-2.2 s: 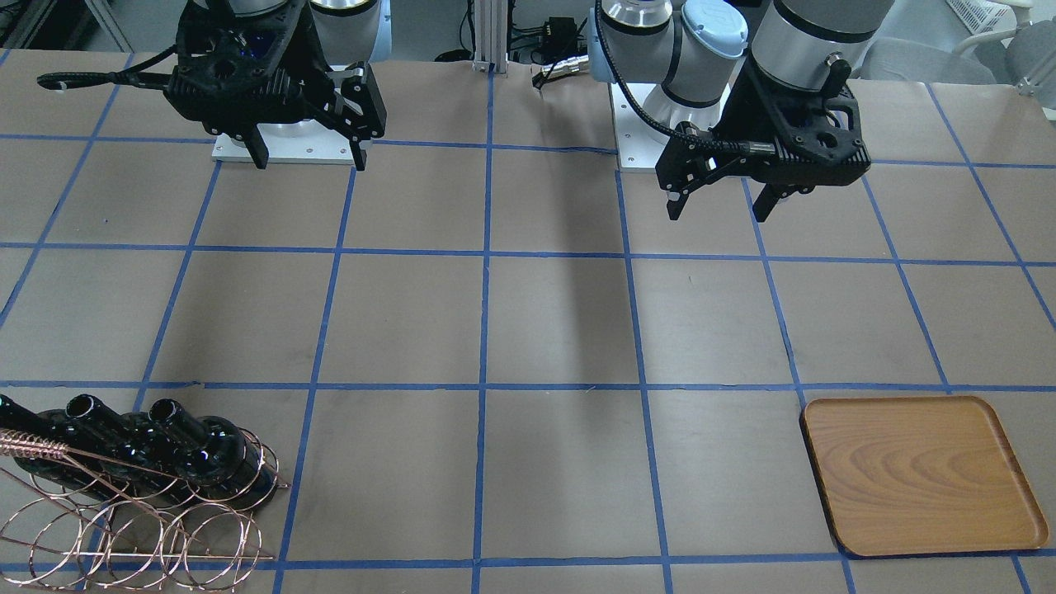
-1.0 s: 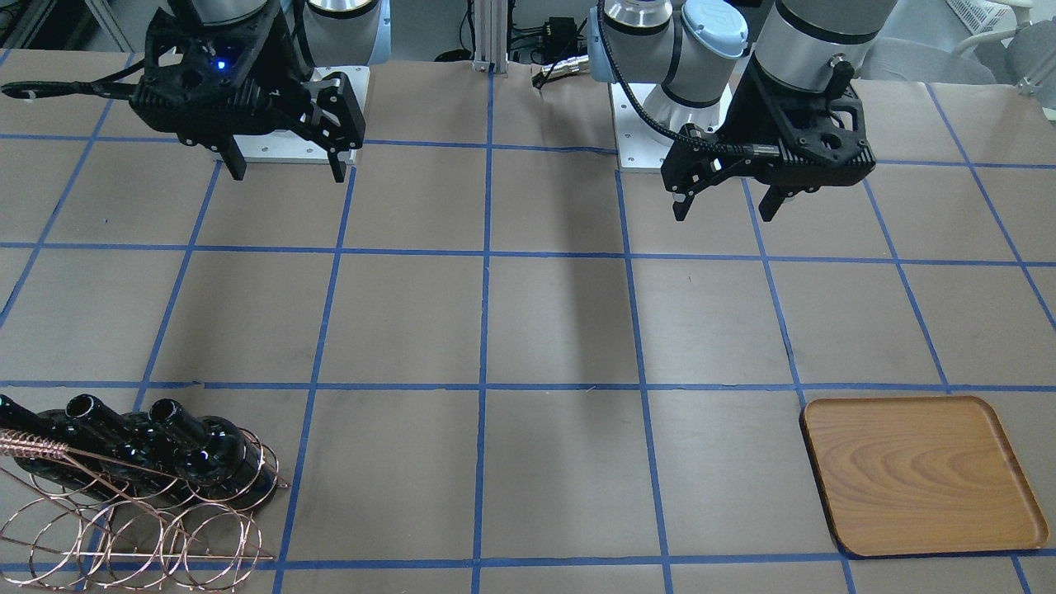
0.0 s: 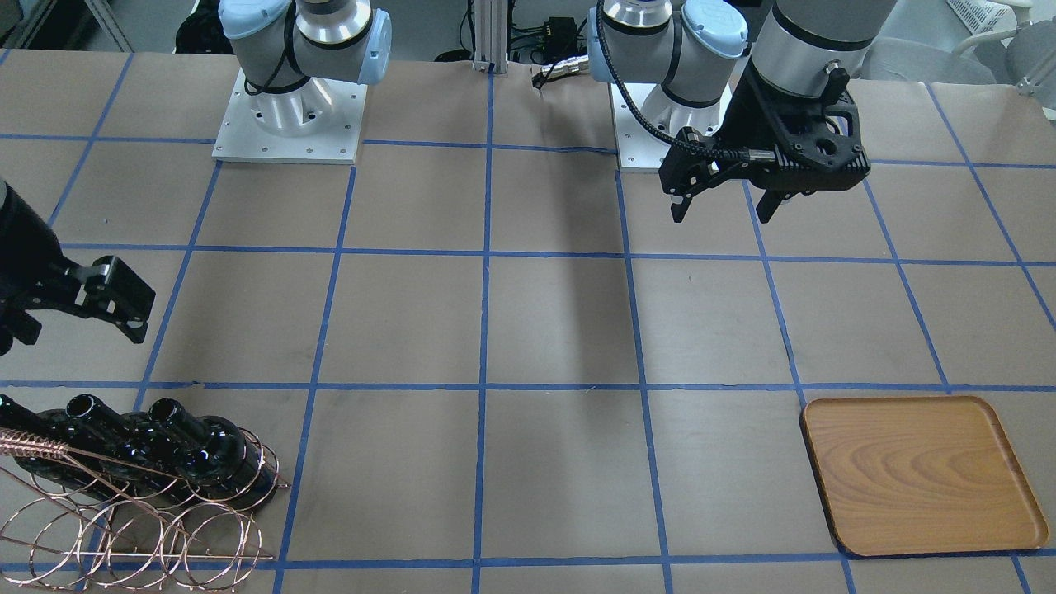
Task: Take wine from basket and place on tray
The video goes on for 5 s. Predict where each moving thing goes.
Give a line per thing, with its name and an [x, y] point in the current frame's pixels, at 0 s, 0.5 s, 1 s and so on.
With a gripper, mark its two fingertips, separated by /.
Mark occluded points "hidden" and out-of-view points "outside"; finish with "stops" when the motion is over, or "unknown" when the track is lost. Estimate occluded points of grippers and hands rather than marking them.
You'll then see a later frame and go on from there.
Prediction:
dark wine bottle: [135, 442] [135, 442] [135, 442] [126, 433] [123, 417] [233, 366] [344, 316] [454, 265] [516, 264] [546, 268] [572, 272]
robot's left gripper: [756, 218]/[678, 217] [756, 218]/[678, 218] [756, 219]/[678, 218] [757, 219]/[679, 219] [759, 220]/[681, 220] [760, 220]/[682, 220] [760, 220]/[682, 220] [764, 220]/[685, 220] [834, 233]/[757, 234] [879, 239]/[802, 236] [883, 241]/[805, 237]
robot's right gripper: [127, 362]/[27, 363] [138, 402]/[50, 405] [133, 417]/[73, 419] [109, 417]/[75, 418] [76, 365]/[39, 366] [105, 221]/[67, 220] [301, 196]/[271, 192] [460, 212]/[434, 208] [563, 213]/[539, 209] [589, 214]/[565, 210] [597, 217]/[574, 213]

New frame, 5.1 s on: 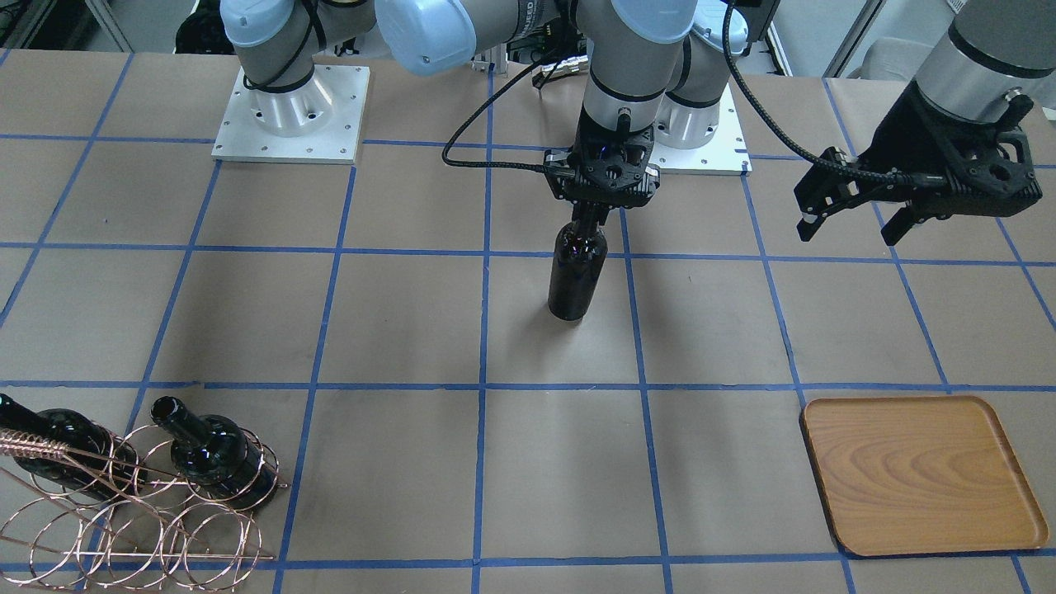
dark wine bottle: [574, 272] [574, 272] [574, 272] [574, 272] [574, 272] [574, 272] [574, 272] [574, 272] [587, 279] [617, 293] [647, 308]
robot's left gripper: [882, 241]/[805, 237] [880, 238]/[803, 234] [871, 243]/[795, 238] [843, 241]/[765, 234] [710, 213]/[632, 207] [619, 204]/[547, 196] [611, 218]/[544, 210] [610, 226]/[549, 219] [611, 231]/[557, 226] [599, 222]/[576, 221] [622, 230]/[597, 228]
robot's right gripper: [597, 217]/[574, 213] [598, 219]/[568, 214] [609, 210]/[550, 202] [513, 232]/[434, 223] [356, 240]/[266, 234] [334, 202]/[242, 201] [335, 199]/[243, 201] [327, 201]/[234, 203] [315, 203]/[219, 204] stops

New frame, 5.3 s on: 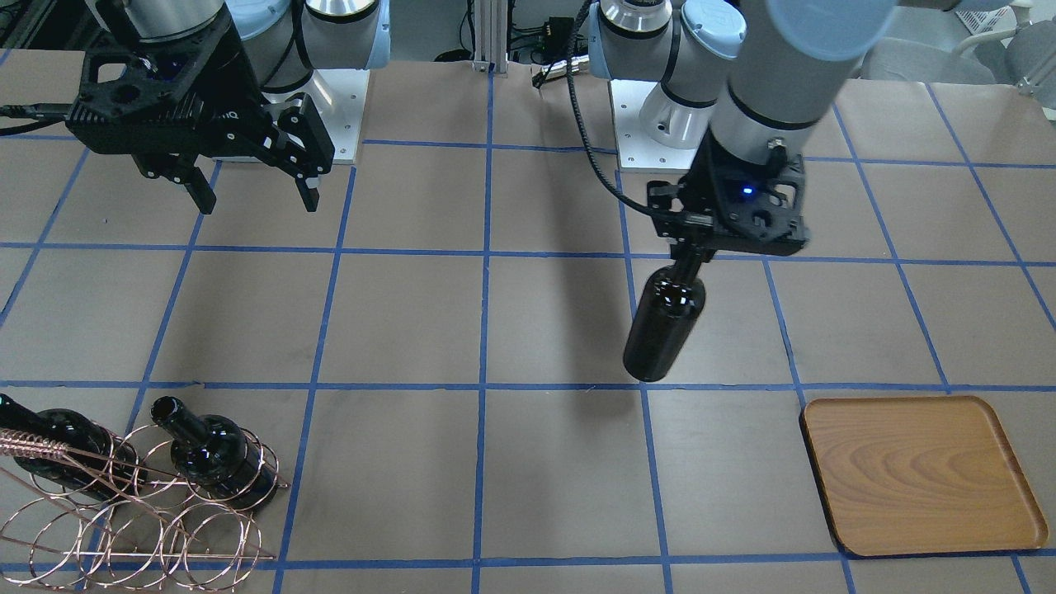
dark wine bottle: [667, 318] [820, 369] [933, 413] [955, 440] [969, 456] [965, 452] stops
robot's left gripper: [699, 254]/[671, 251] [880, 313]/[851, 308] [1026, 367]/[995, 361] outside/[1027, 398] [1042, 412]/[1014, 406] [1034, 403]/[1006, 397] outside/[1001, 377] [1034, 315]/[947, 301] [876, 251]/[788, 247] [772, 209]/[685, 203] [746, 200]/[662, 192]

